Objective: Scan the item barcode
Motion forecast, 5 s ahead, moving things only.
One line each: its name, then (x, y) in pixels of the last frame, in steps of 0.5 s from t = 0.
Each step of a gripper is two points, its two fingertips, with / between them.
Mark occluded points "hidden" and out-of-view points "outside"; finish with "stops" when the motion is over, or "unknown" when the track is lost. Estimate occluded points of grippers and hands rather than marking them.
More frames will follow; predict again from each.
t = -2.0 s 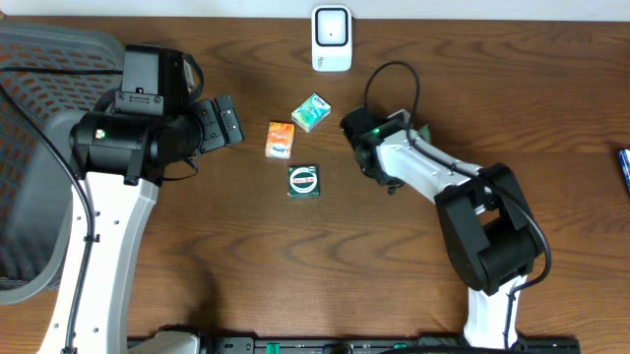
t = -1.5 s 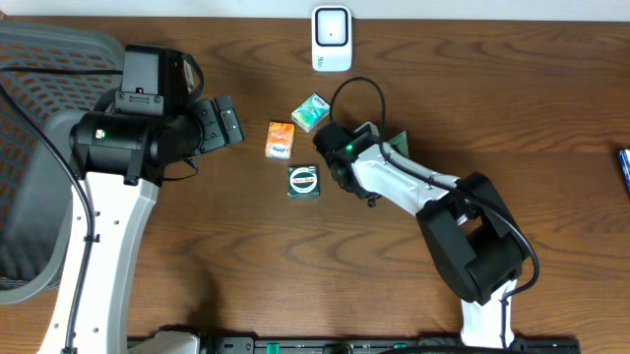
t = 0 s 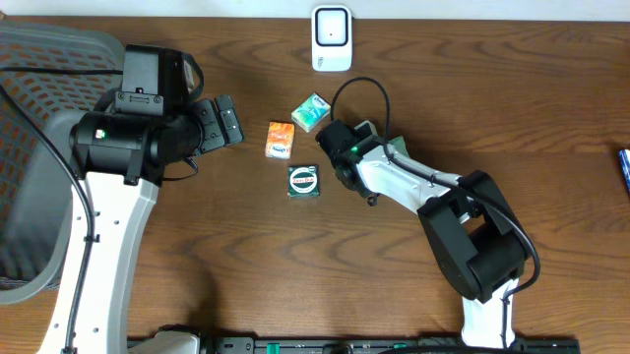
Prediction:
light teal wipes packet: (380, 161) (365, 157) (370, 148) (379, 157) (387, 166) (391, 169) (390, 170) (384, 164) (365, 131) (345, 98) (348, 108)
robot's right gripper: (386, 170)/(396, 164) (382, 166)/(382, 166) (367, 145)/(367, 145) (370, 152)/(370, 152) (403, 158)/(406, 160) (398, 156)/(415, 164) (385, 160)/(402, 164) (387, 165)/(387, 165) (371, 127)/(371, 127) (350, 93)/(350, 93) (352, 107)/(352, 107)

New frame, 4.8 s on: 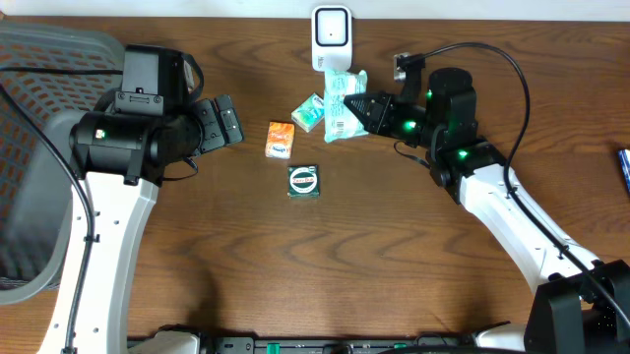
light teal wipes packet: (345, 105) (350, 110) (350, 111) (350, 112) (362, 116) (417, 133) (452, 143) (431, 161) (414, 170) stops
robot's right gripper: (349, 101)/(349, 101) (355, 106)/(355, 106) (354, 107)/(354, 107) (354, 107)/(354, 107) (358, 114)/(358, 114) (437, 128)/(437, 128) (459, 153)/(460, 153) (389, 160)/(410, 151) (352, 145)/(380, 133) (405, 145)/(436, 141) (399, 175)/(429, 169)

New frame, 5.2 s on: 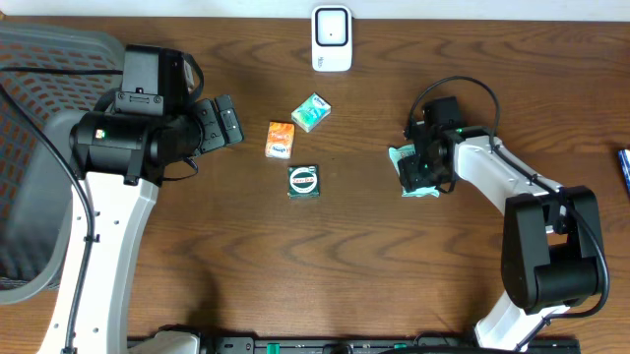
light teal wipes packet: (414, 171) (397, 111) (379, 52) (368, 16) hidden hidden (332, 3) hidden hidden hidden hidden
robot's right gripper: (404, 180)/(428, 174) (392, 149)/(394, 149) (367, 73)/(370, 73) outside (336, 29)/(339, 29) (336, 17)/(339, 16) (333, 17)/(336, 17) (336, 22)/(339, 22) (339, 16)/(342, 16) (339, 23)/(341, 22) (345, 8)/(348, 7)

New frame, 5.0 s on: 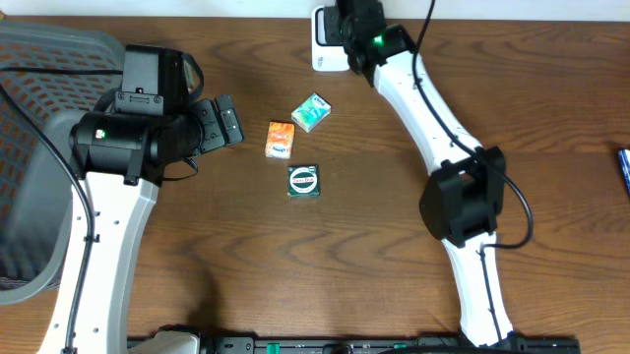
light teal wipes packet: hidden hidden hidden (337, 3) hidden (574, 85) (576, 128) (577, 139) (578, 139) (594, 145) (609, 151)
robot's right gripper: (345, 8)/(348, 7) (344, 0)/outside (337, 29)/(340, 29) (339, 15)/(341, 15) (435, 8)/(438, 8) (568, 69)/(571, 70) (579, 122)/(624, 137) (541, 109)/(554, 115) (549, 117)/(557, 120) (580, 137)/(587, 140) (574, 119)/(609, 134)

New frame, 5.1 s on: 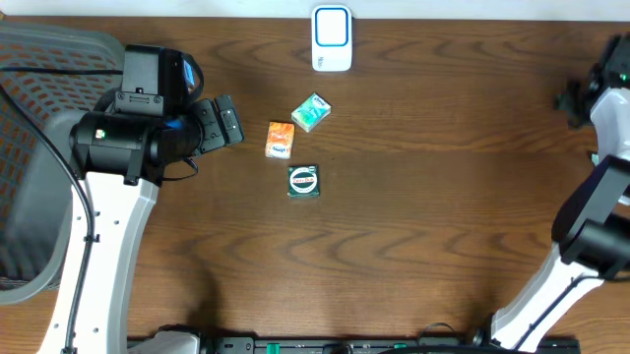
green tissue pack: (311, 112) (311, 112) (311, 112) (311, 112) (311, 112) (311, 112) (311, 112) (308, 113) (307, 110) (313, 97) (319, 85)
robot's right gripper: (567, 96)/(607, 113) (456, 41)/(494, 48) (365, 64)/(402, 60) (318, 60)/(353, 65) (317, 95)/(337, 107) (302, 110)/(322, 122) (310, 116)/(319, 122) (313, 117)/(313, 117) (307, 122)/(307, 122) (308, 123)/(308, 123) (326, 88)/(326, 88)

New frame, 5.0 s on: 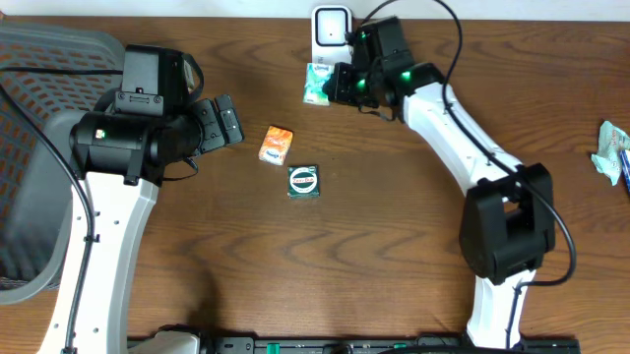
green tissue pack: (319, 85) (341, 80) (348, 79) (346, 81) (339, 85) (339, 85) (336, 87) (336, 72) (341, 46) hidden hidden
robot's right gripper: (326, 88)/(326, 88) (354, 84)/(354, 84) (360, 83)/(360, 83) (357, 84)/(357, 84) (350, 87)/(350, 87) (350, 87)/(350, 87) (349, 87)/(349, 87) (352, 88)/(352, 88) (355, 25)/(355, 25) (348, 9)/(348, 9) (345, 21)/(345, 21)

